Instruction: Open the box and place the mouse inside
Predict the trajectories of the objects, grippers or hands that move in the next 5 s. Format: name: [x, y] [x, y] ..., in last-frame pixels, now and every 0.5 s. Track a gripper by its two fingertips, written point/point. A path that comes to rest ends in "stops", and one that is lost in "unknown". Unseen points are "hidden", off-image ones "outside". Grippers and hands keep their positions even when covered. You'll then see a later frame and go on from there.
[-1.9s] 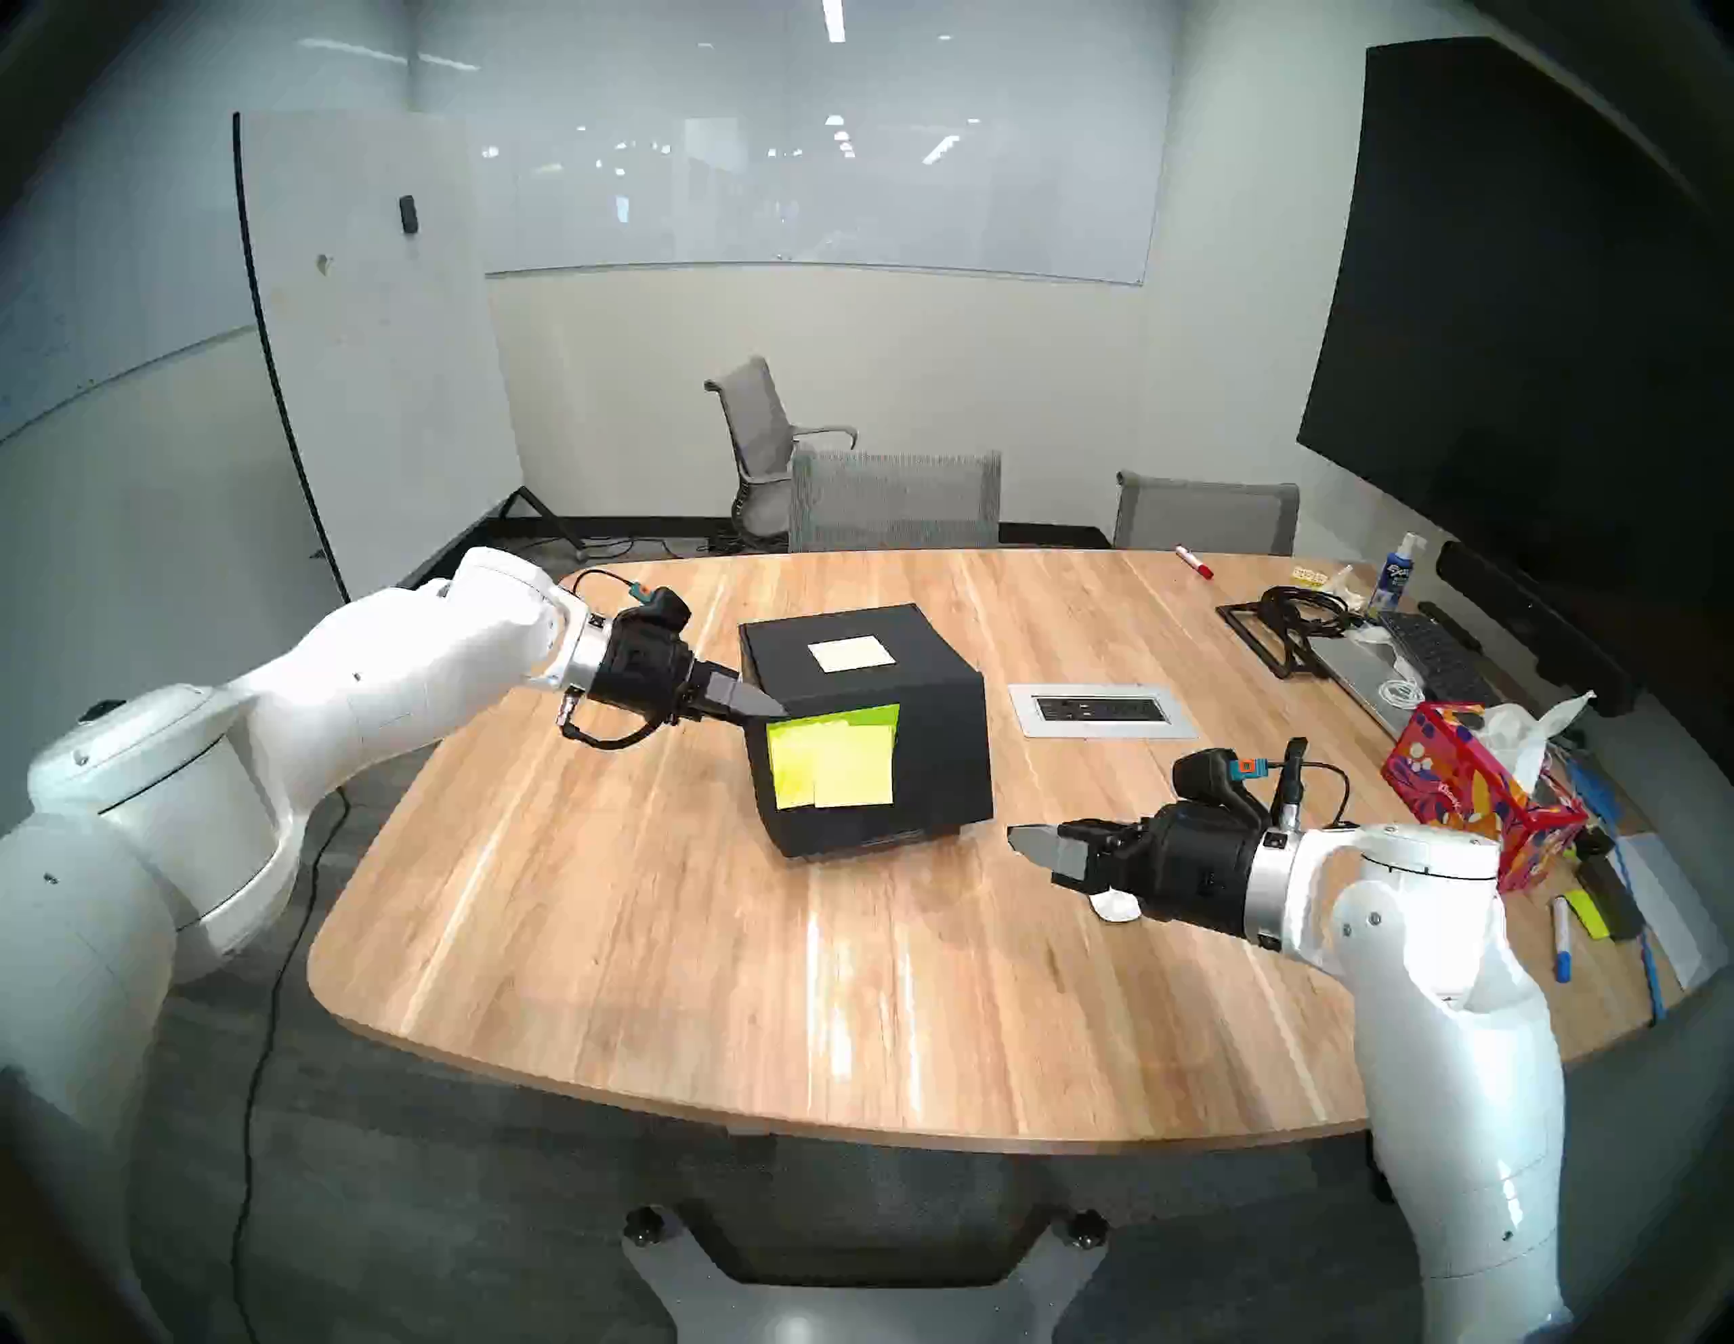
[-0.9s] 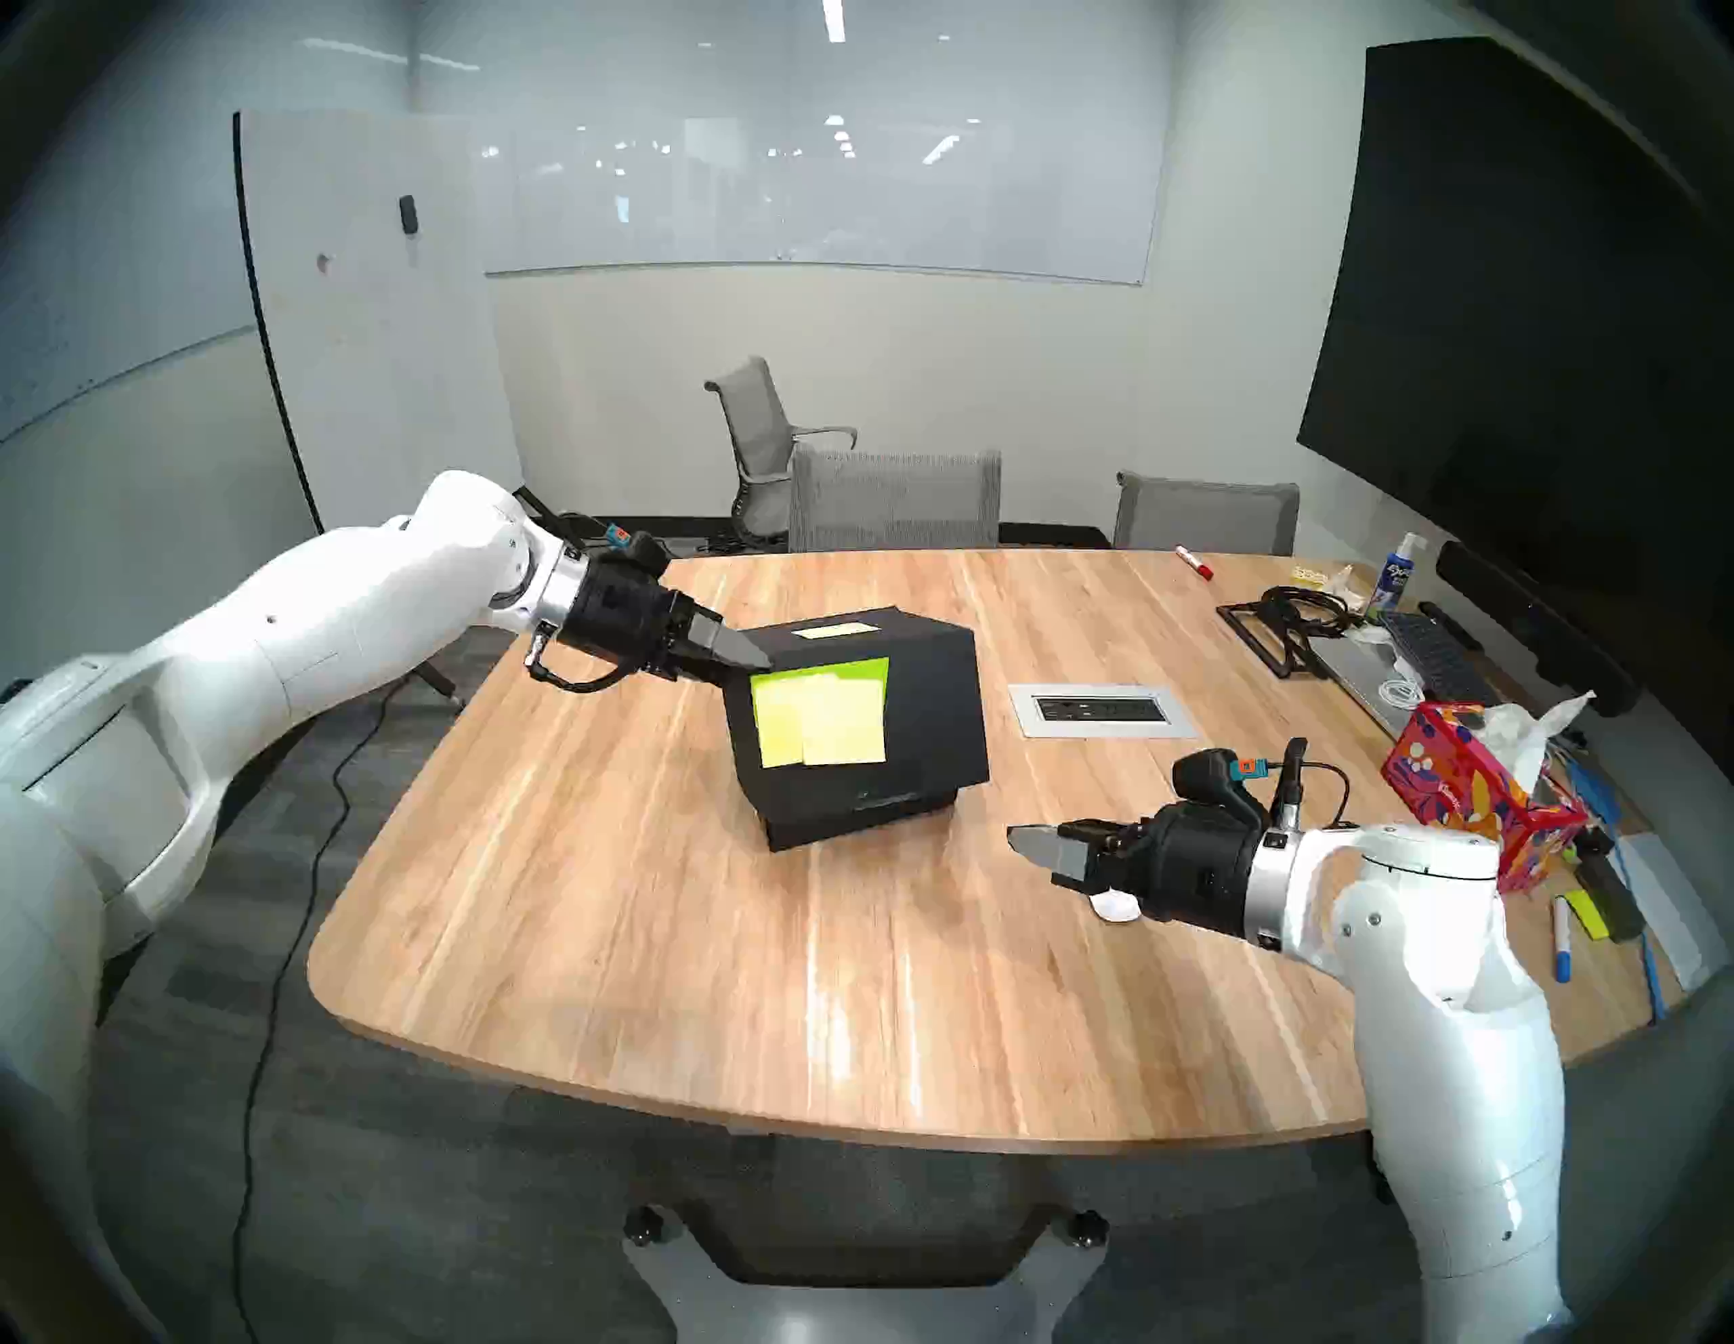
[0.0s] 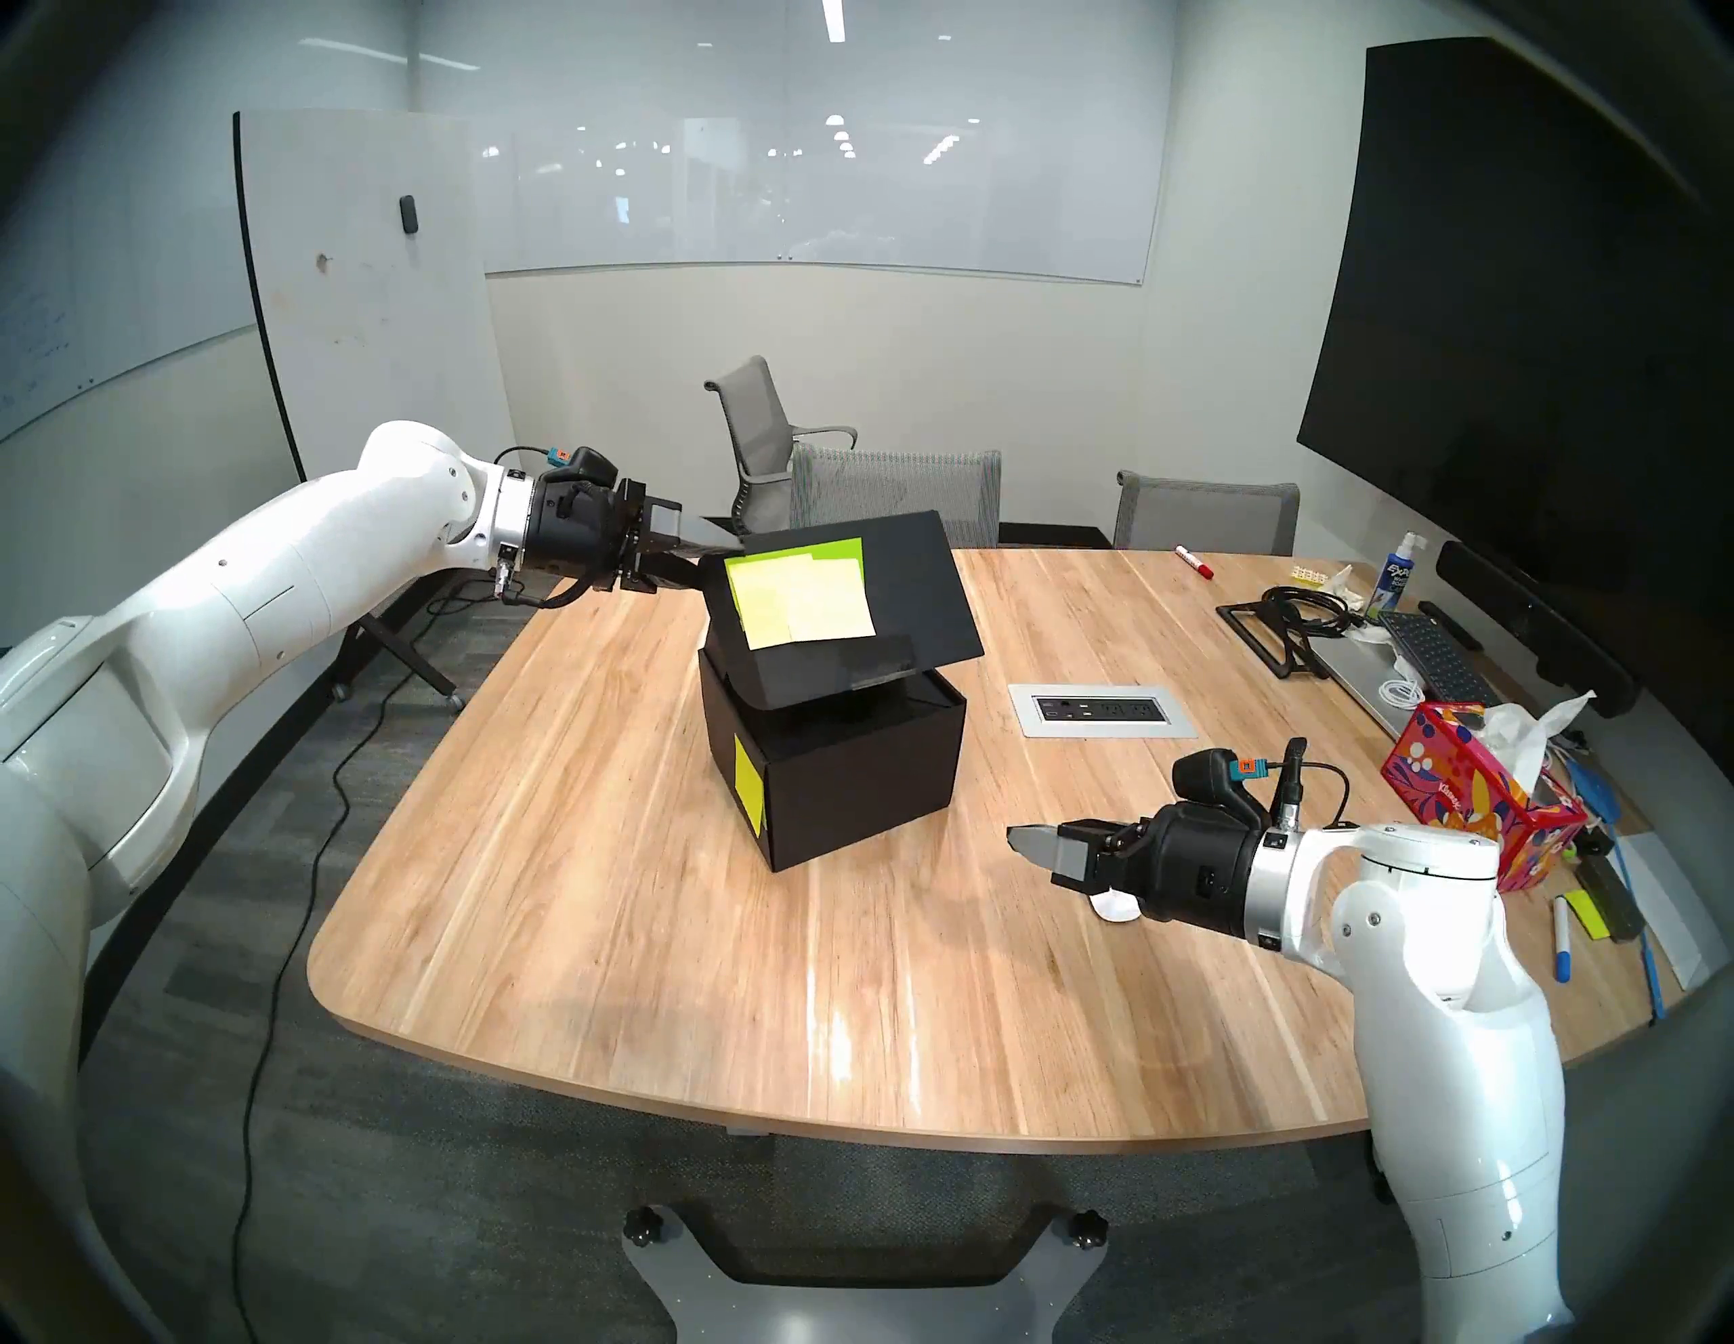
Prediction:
black cardboard box with hinged lid: [837, 688] [837, 668] [834, 648] [831, 638] [837, 629] [852, 622] [862, 618] stops
robot's left gripper: [724, 568]/[738, 546] [726, 518]/[742, 493] [713, 493]/[730, 467] [699, 490]/[719, 464] [707, 484]/[728, 456] [736, 490]/[757, 464] [734, 492]/[754, 466] [728, 481]/[741, 464] [731, 477]/[737, 470] [730, 478]/[737, 470] [705, 520]/[747, 466]

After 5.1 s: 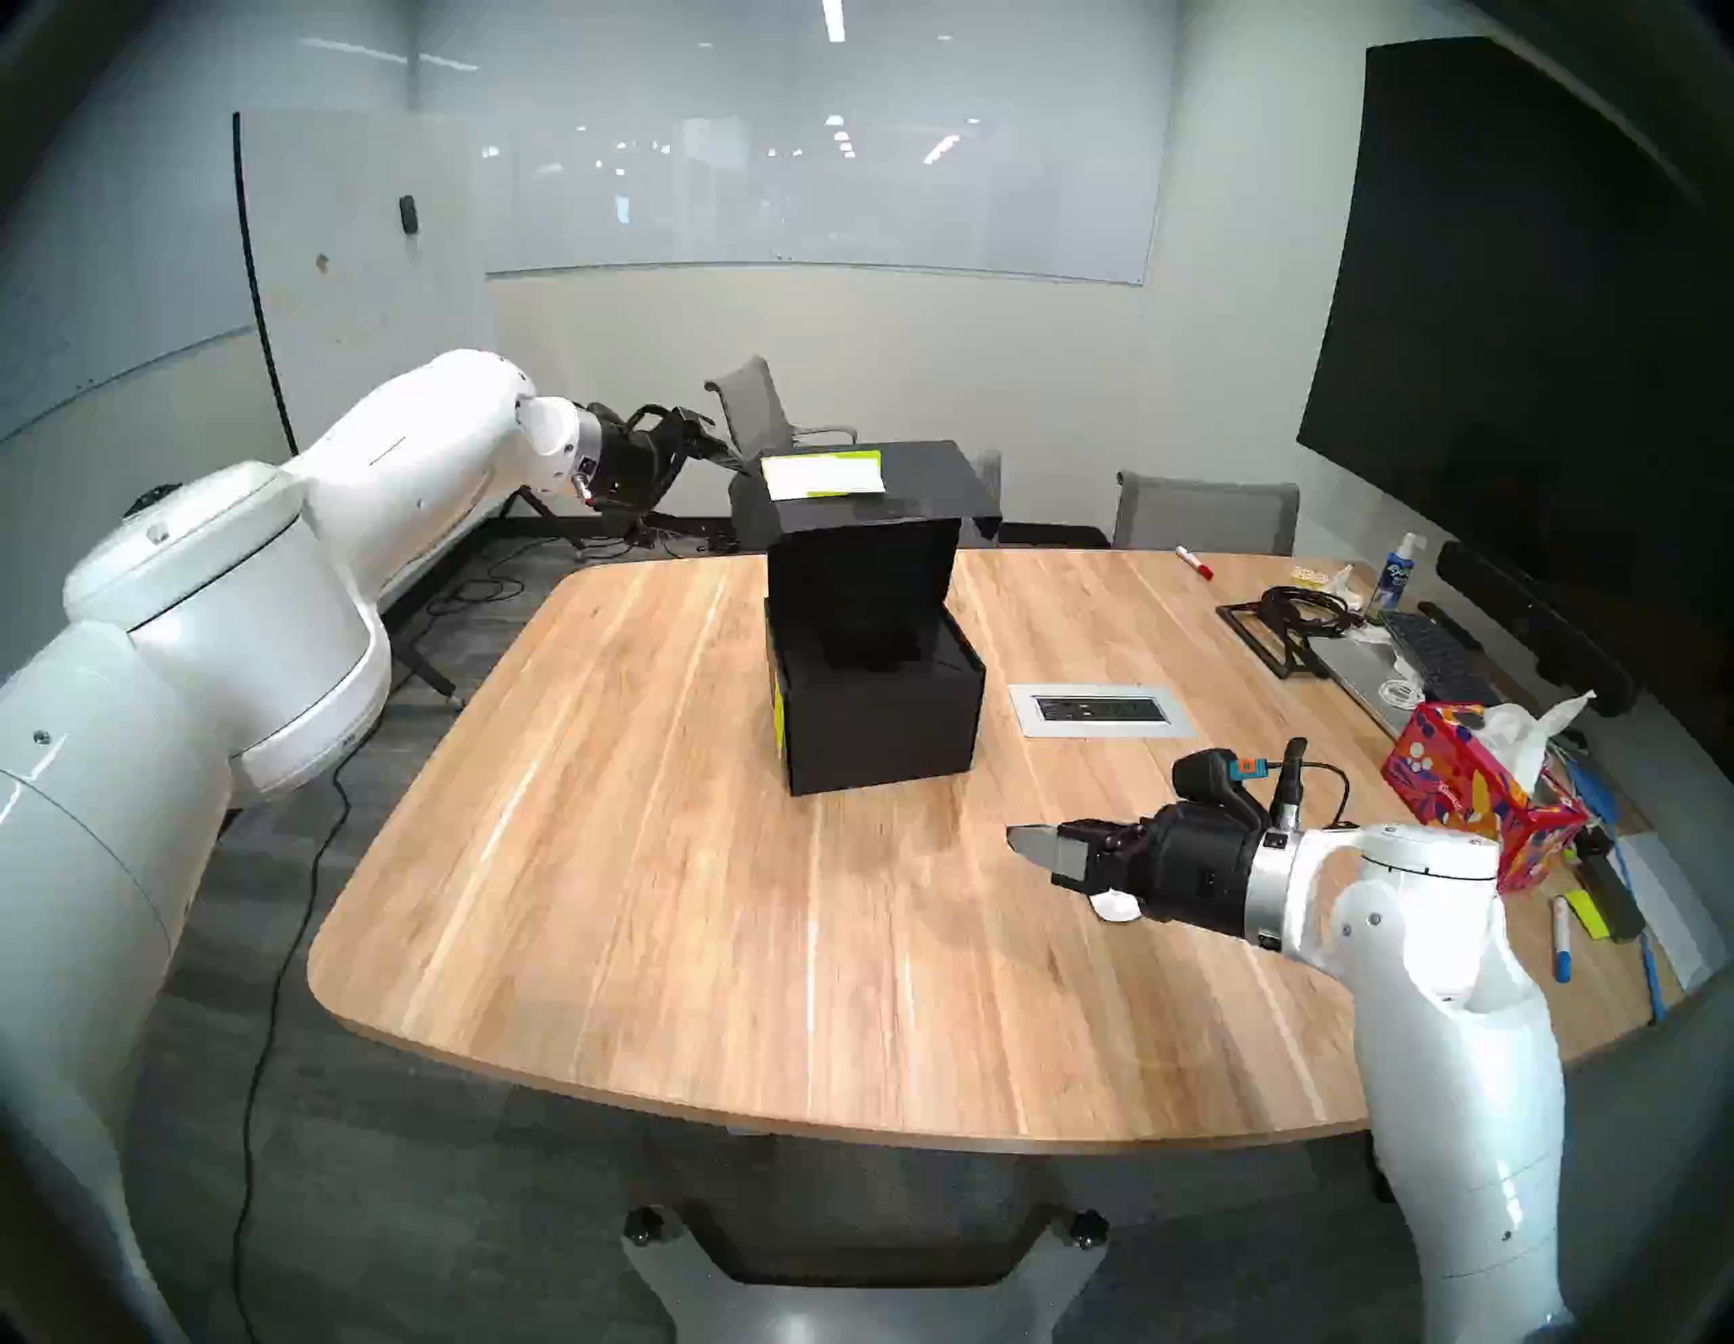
robot's left gripper: [704, 520]/[746, 465] [697, 512]/[736, 455] [702, 537]/[744, 487] [709, 593]/[750, 549] [688, 649]/[727, 612] [688, 690]/[731, 668] [722, 670]/[768, 647] [779, 668]/[830, 643] [843, 659]/[847, 658] [878, 653]/[880, 652] [896, 615]/[898, 614]

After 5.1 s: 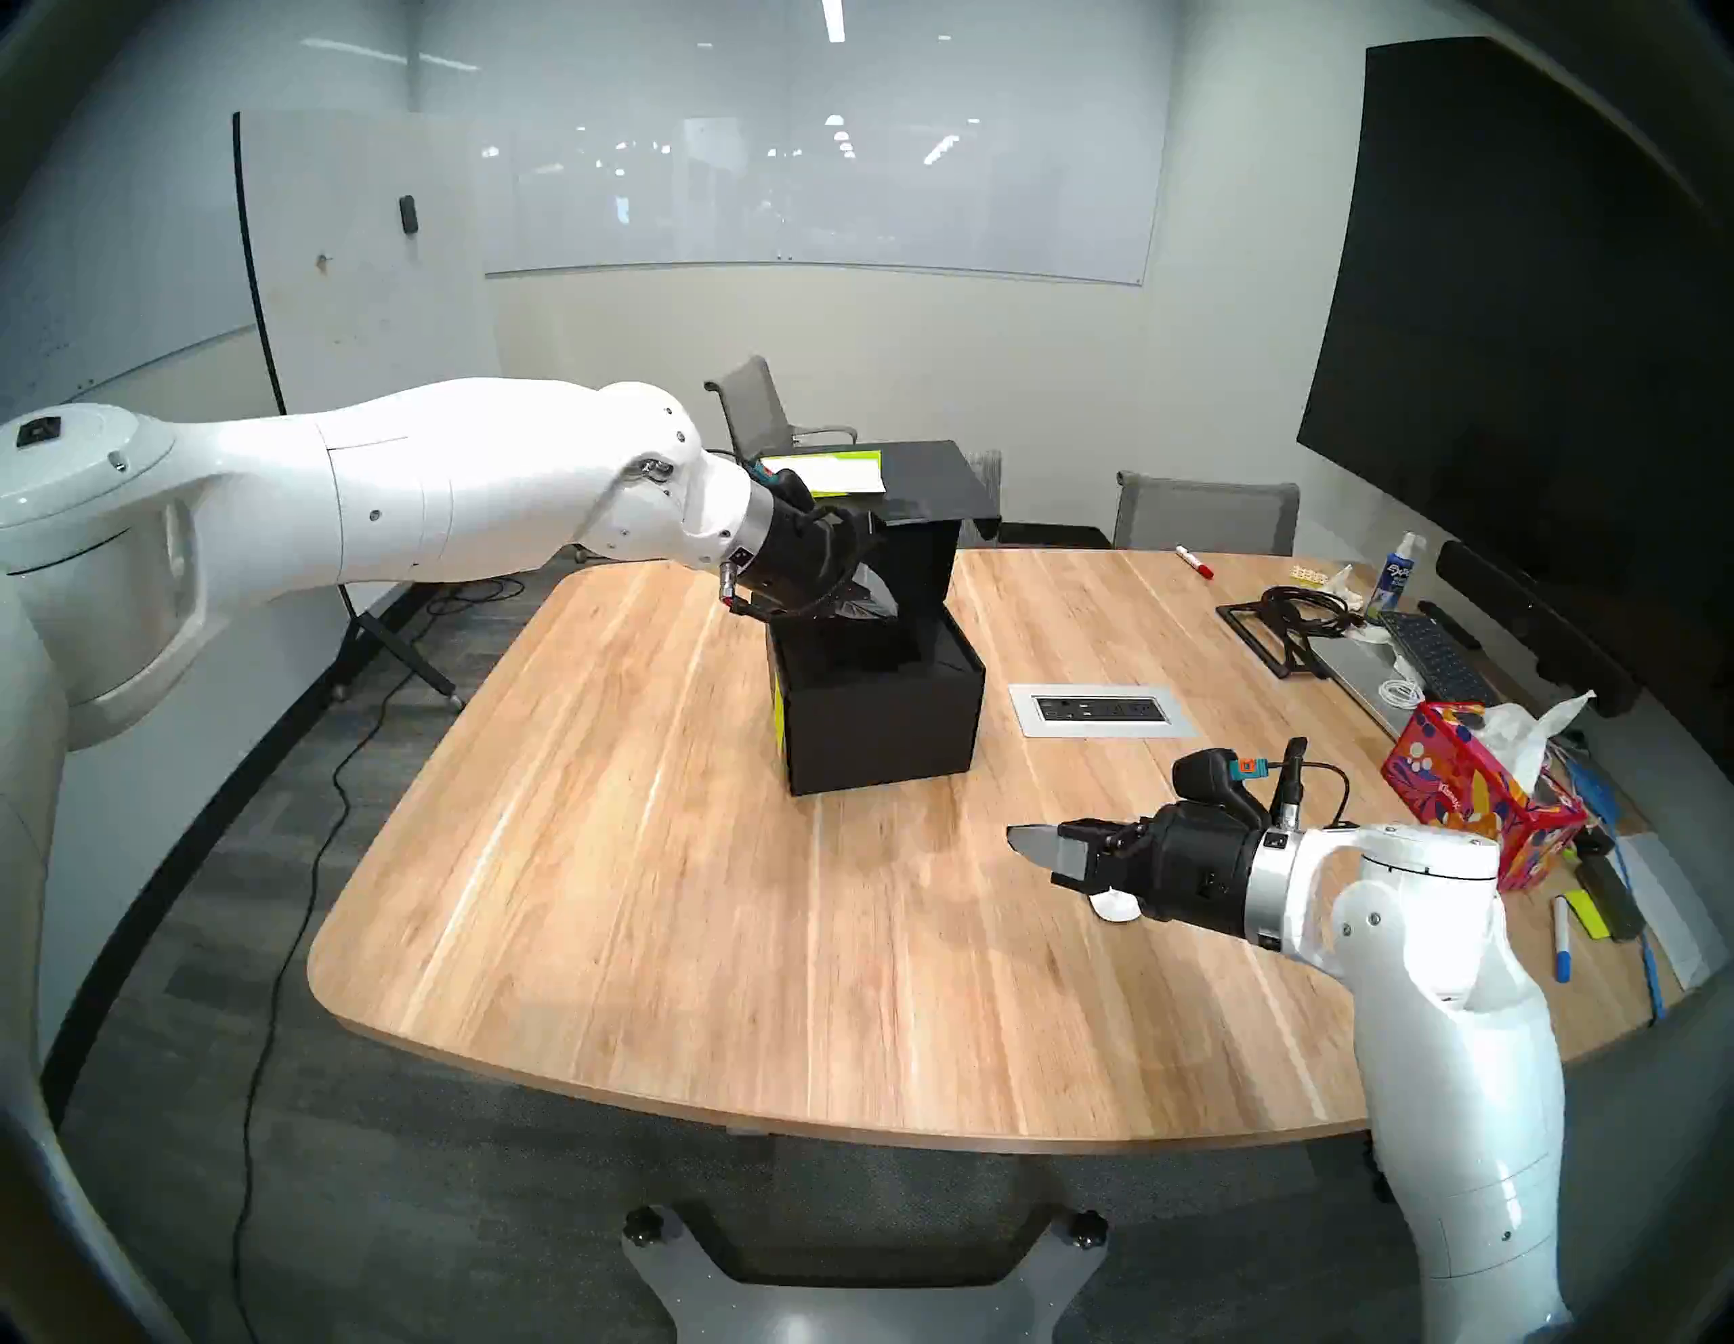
black cardboard box with hinged lid: [867, 615] [867, 615] [867, 613] [867, 611] [867, 610] [866, 599] [864, 588] [864, 622] [870, 680] stops
robot's left gripper: [895, 608]/[897, 607] [889, 584]/[891, 582] [888, 555]/[890, 553] [896, 529]/[898, 527] [916, 493]/[918, 492] [910, 421]/[912, 419] [894, 385]/[896, 383] [891, 383]/[893, 381] [901, 422]/[903, 420] [861, 500]/[863, 499] [842, 576]/[845, 575]

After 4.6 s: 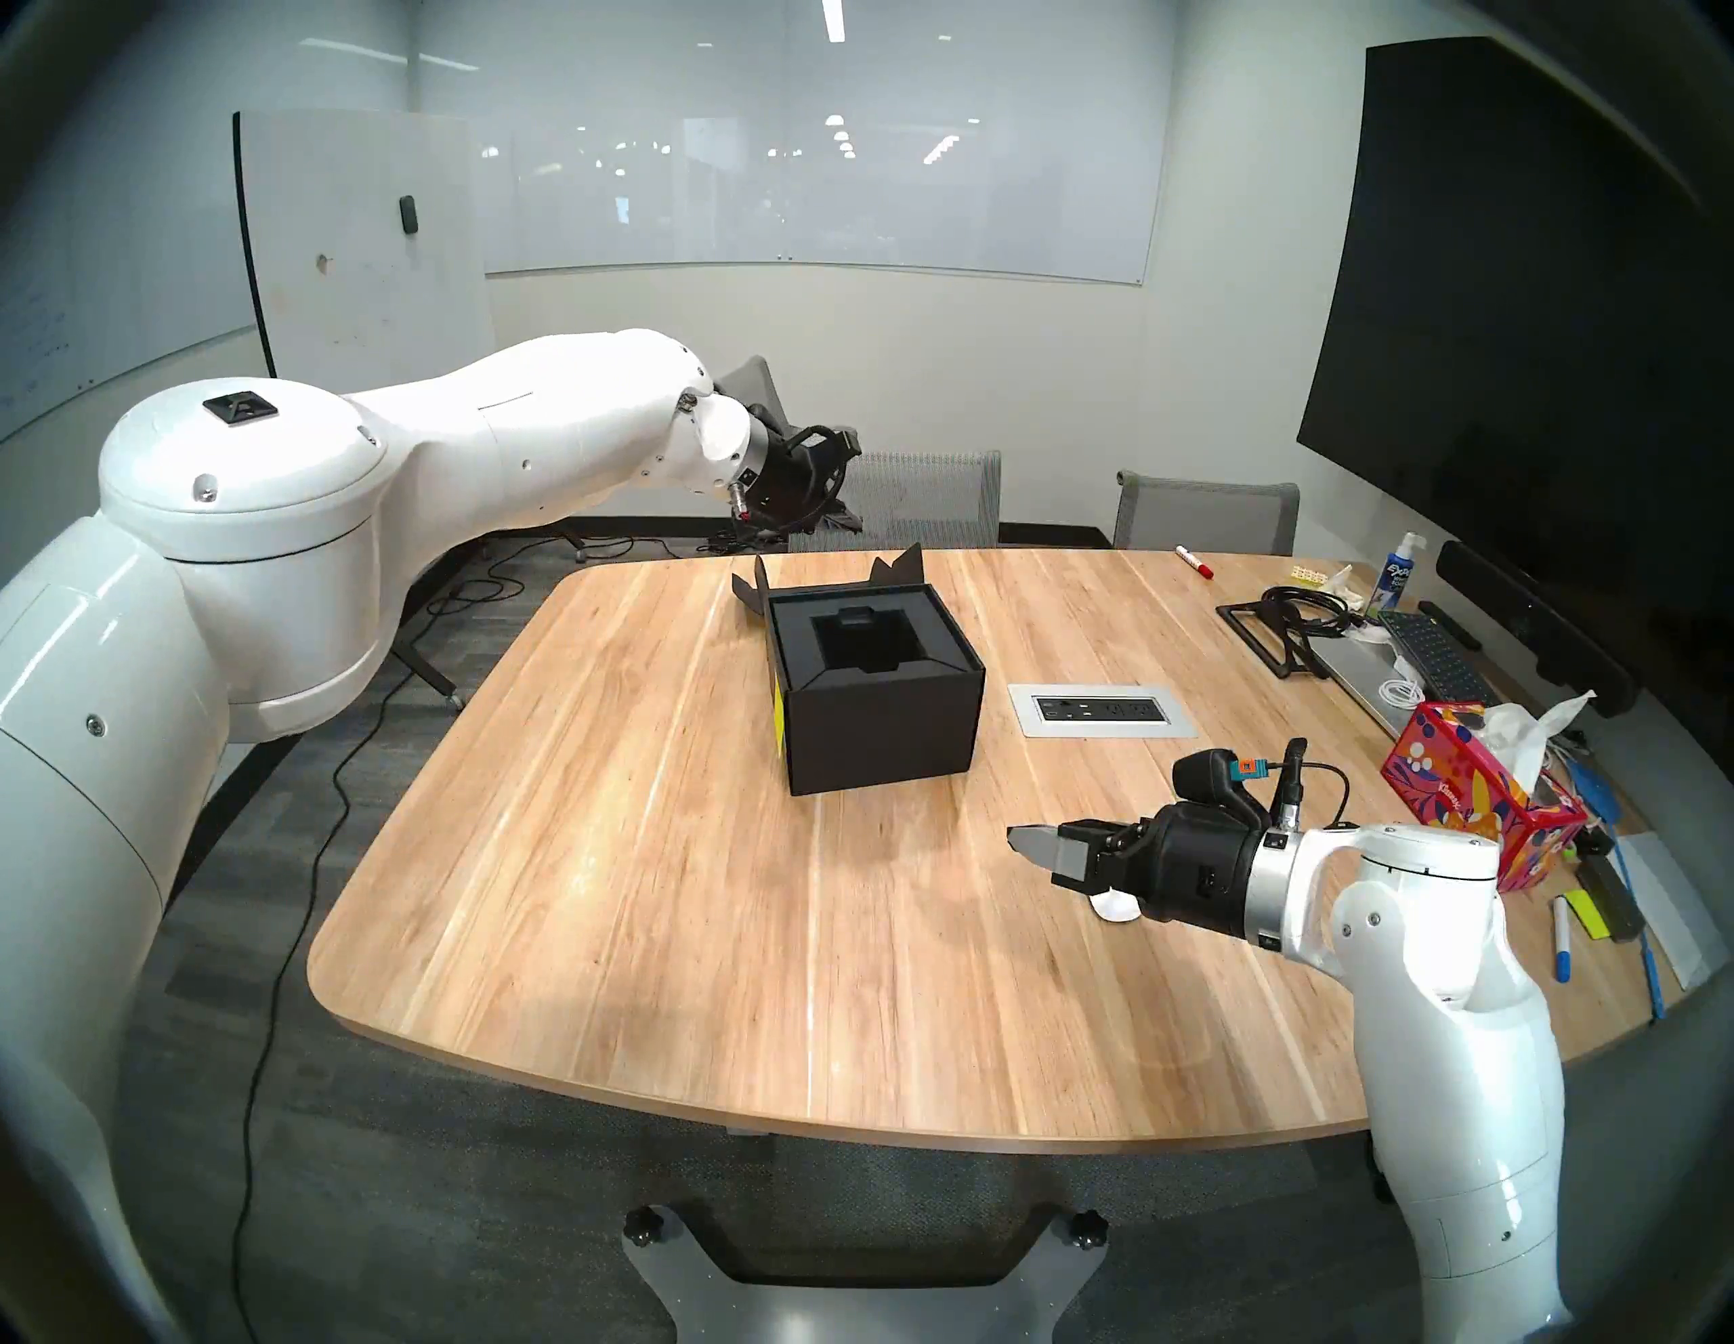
black cardboard box with hinged lid: [870, 680] [870, 680] [870, 680] [870, 680] [866, 682] [851, 696] [830, 719] [810, 742] [789, 765] [768, 799] [767, 807]
robot's left gripper: [860, 519]/[862, 517] [846, 579]/[848, 578] [869, 596]/[872, 596] [864, 638]/[866, 638] [844, 676]/[846, 676] [814, 688]/[816, 688] [770, 721]/[772, 722] [745, 749]/[746, 750] [728, 783]/[730, 783] [720, 830]/[721, 830] [861, 778]/[862, 779]

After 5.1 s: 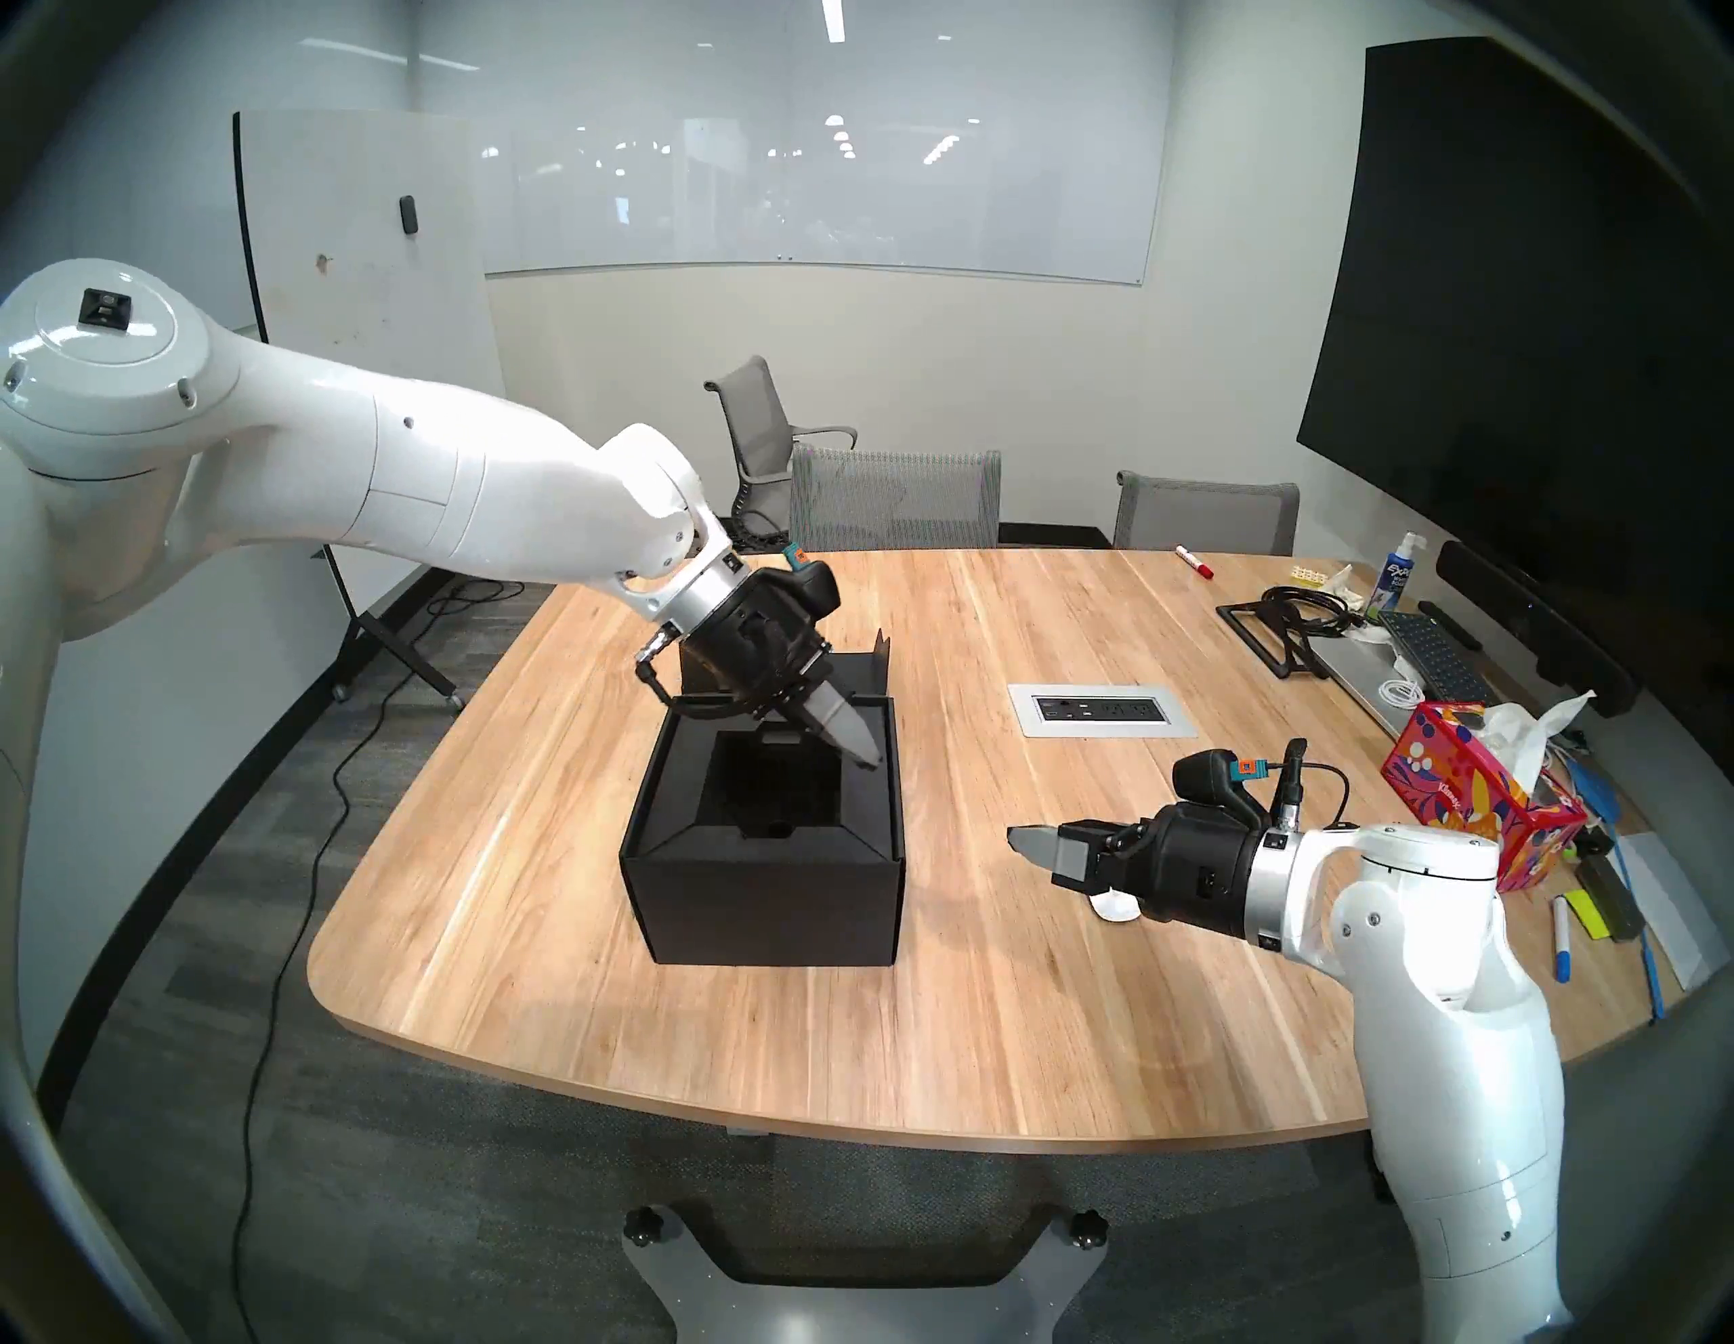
black cardboard box with hinged lid: [767, 807] [767, 807] [767, 807] [767, 807] [767, 807] [767, 807] [771, 809] [780, 812] [790, 815] [799, 817] [807, 820]
robot's left gripper: [883, 750]/[885, 751] [860, 649]/[862, 649] [745, 632]/[747, 632] [660, 634]/[662, 634] [605, 638]/[606, 639] [572, 679]/[574, 680] [587, 738]/[587, 739] [642, 790]/[643, 791] [664, 813]/[665, 814] stops

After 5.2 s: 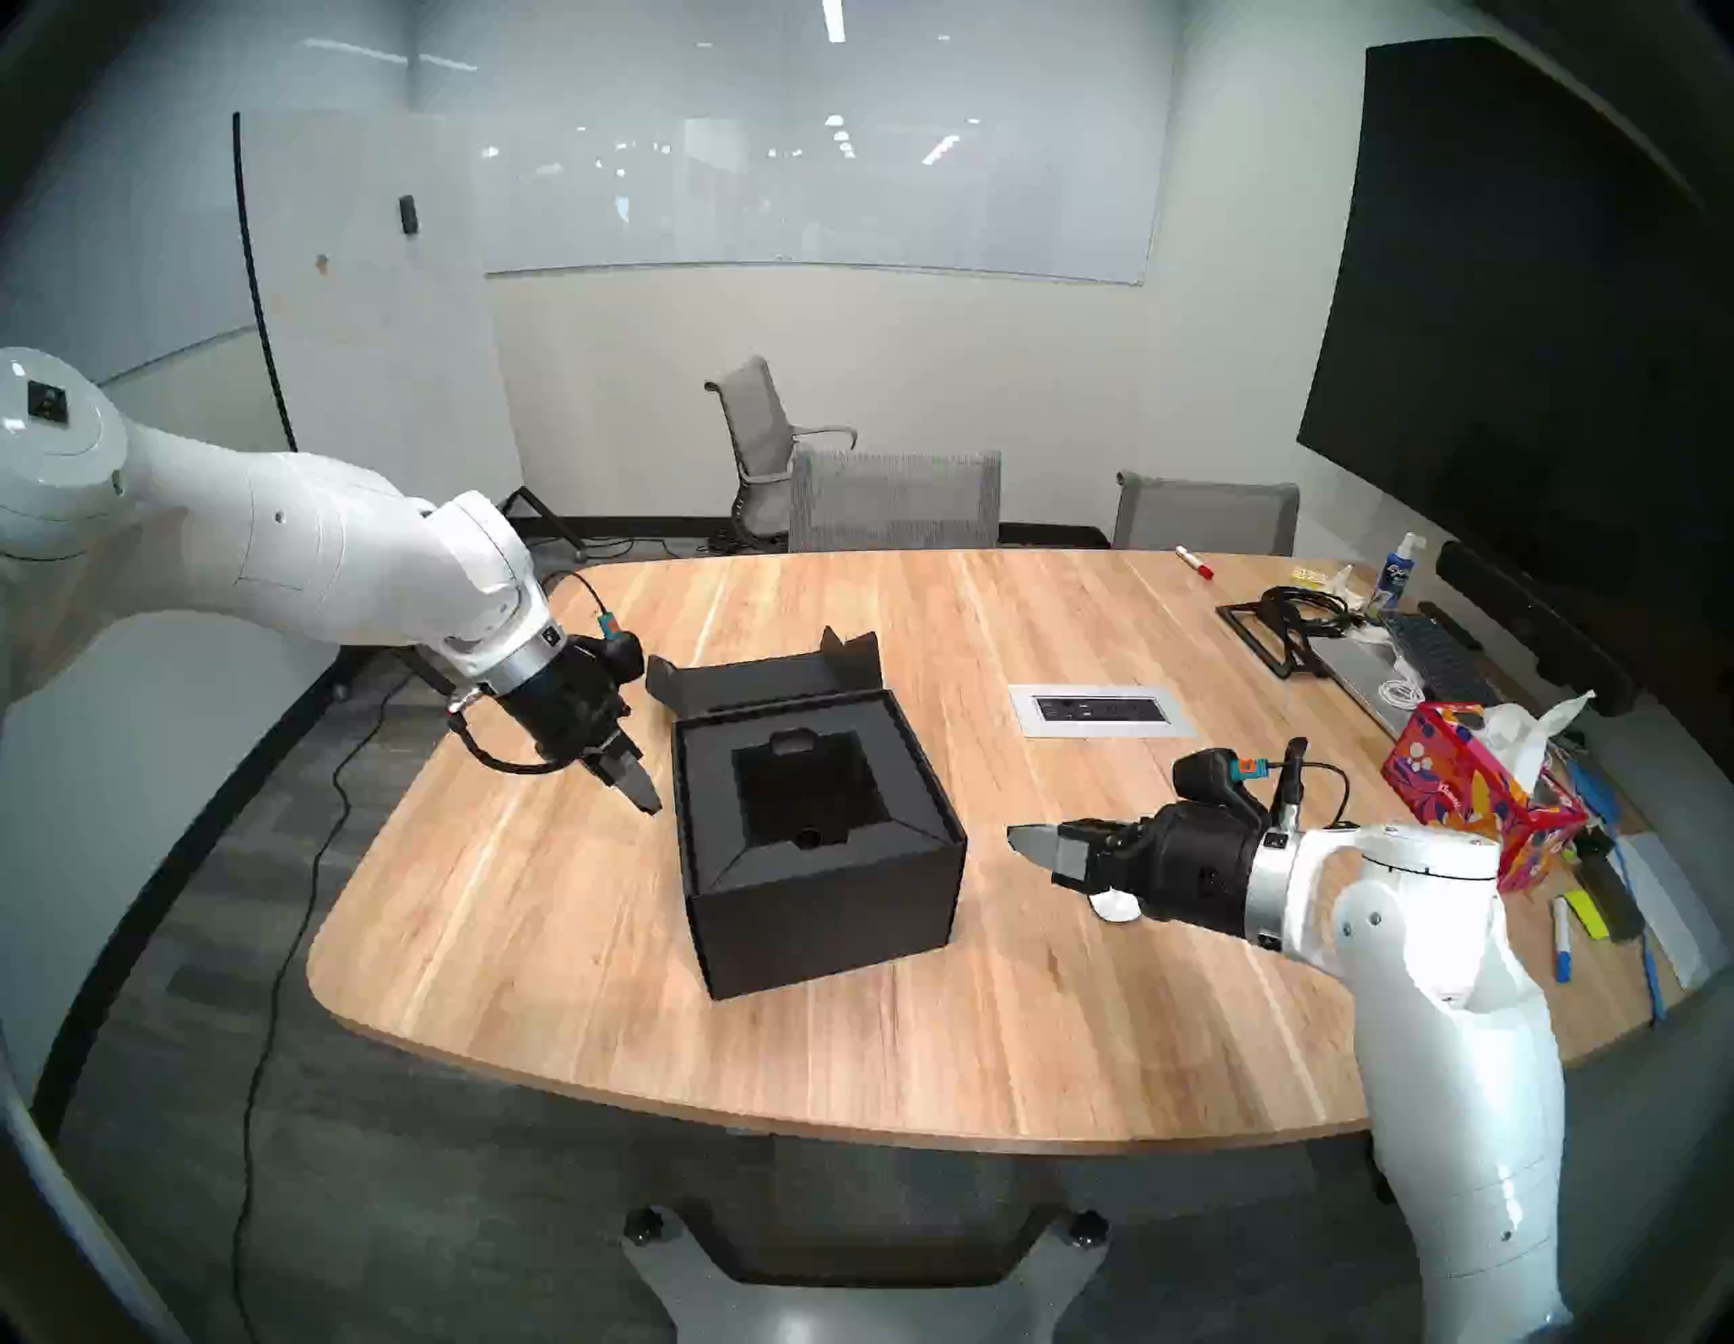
robot's left gripper: [653, 801]/[654, 802] [621, 728]/[622, 729] [653, 681]/[654, 680] [664, 651]/[665, 651] stops

